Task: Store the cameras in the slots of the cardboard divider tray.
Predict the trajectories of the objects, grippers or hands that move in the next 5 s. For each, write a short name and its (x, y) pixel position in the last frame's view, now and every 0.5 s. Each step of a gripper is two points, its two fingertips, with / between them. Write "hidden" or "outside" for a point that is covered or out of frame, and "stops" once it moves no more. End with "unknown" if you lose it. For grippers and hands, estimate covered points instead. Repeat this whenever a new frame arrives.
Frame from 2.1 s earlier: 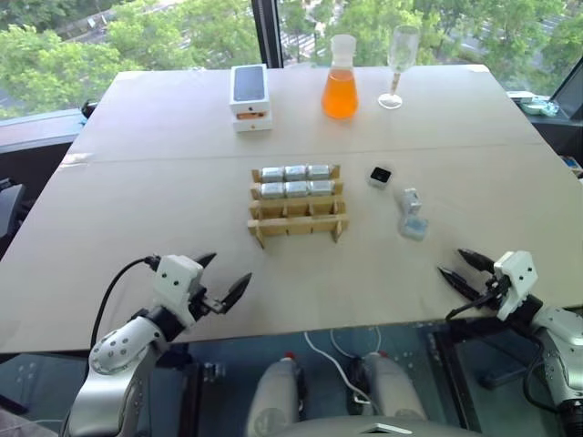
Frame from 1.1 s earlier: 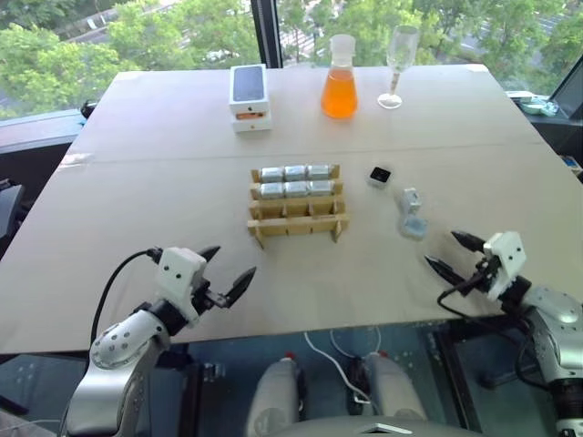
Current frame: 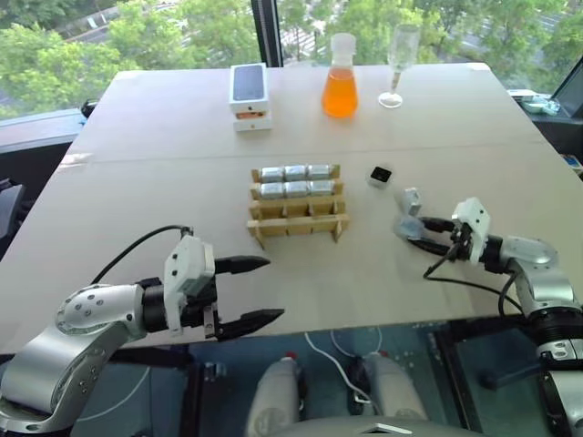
small silver camera: (409, 228) (366, 230) (324, 231) (315, 234) (320, 243) (278, 201) (273, 203) (271, 206) (271, 209) (268, 209) (266, 209)
left gripper: (271, 261)/(284, 310) (290, 221)/(307, 257) (309, 208)/(323, 238) (313, 215)/(323, 243) (315, 229)/(323, 245) (275, 187)/(281, 204) (272, 189)/(277, 207) (272, 194)/(276, 211) (275, 190)/(273, 215) (275, 165)/(277, 206) (261, 180)/(275, 224)
right gripper: (416, 219)/(406, 239) (367, 216)/(367, 245) (321, 218)/(329, 243) (309, 218)/(321, 247) (307, 213)/(326, 257) (407, 221)/(387, 260) (414, 225)/(393, 262) (416, 228)/(395, 265) (419, 224)/(396, 258) (419, 207)/(391, 229) (413, 202)/(387, 207)

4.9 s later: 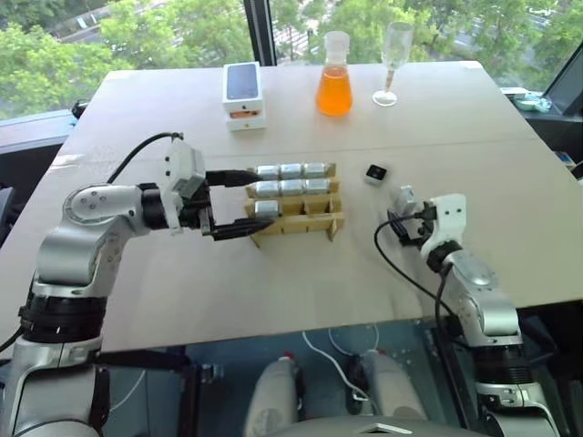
small silver camera: (406, 199) (389, 194) (349, 183) (302, 189) (287, 201) (285, 206) (287, 208) stops
left gripper: (262, 178)/(275, 220) (252, 188)/(267, 232) (234, 193)/(253, 236) (210, 210)/(237, 247) (218, 228)/(248, 263) (224, 232)/(255, 266) (230, 229)/(261, 264) (234, 215)/(264, 251) (238, 201)/(268, 238) (240, 196)/(269, 234) (242, 192)/(271, 230)
right gripper: (414, 203)/(387, 210) (397, 194)/(376, 198) (357, 179)/(348, 190) (312, 179)/(304, 195) (296, 187)/(290, 205) (299, 178)/(291, 203) (308, 157)/(299, 195) (339, 161)/(324, 188) (369, 164)/(350, 181) (373, 165)/(351, 179) (374, 164)/(356, 176)

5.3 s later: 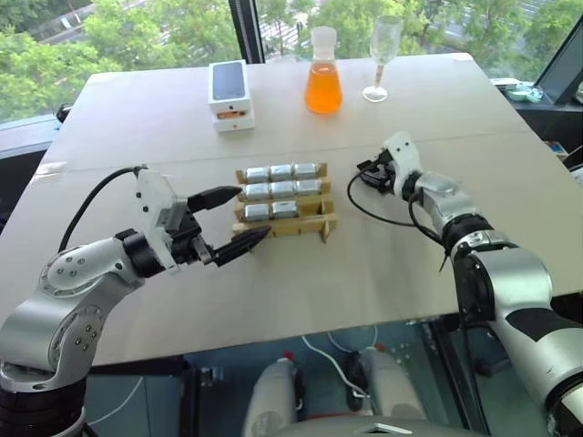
small silver camera: (256, 213) (256, 213) (256, 213) hidden hidden (263, 210) stops
small silver camera: (283, 210) (283, 210) (283, 210) hidden hidden (291, 208) (291, 208) (290, 208) (291, 207) stops
silver camera with black face: (366, 170) (362, 162) (344, 150) (323, 168) (302, 185) (298, 184) (309, 185) (315, 194) (316, 198) stops
left gripper: (243, 189)/(271, 228) (245, 184)/(272, 223) (251, 177)/(278, 212) (270, 180)/(292, 211) (289, 183)/(307, 210) (302, 178)/(315, 200) (311, 179)/(323, 198) (316, 187)/(328, 206) (319, 188)/(328, 212) (323, 185)/(326, 215) (283, 191)/(297, 224)
right gripper: (374, 163)/(358, 174) (370, 155)/(353, 169) (352, 138)/(336, 162) (326, 158)/(321, 182) (301, 178)/(305, 202) (300, 179)/(304, 213) (353, 191)/(338, 230) (388, 208)/(362, 242) (391, 213)/(365, 245) (392, 215)/(367, 248) (403, 221)/(379, 253)

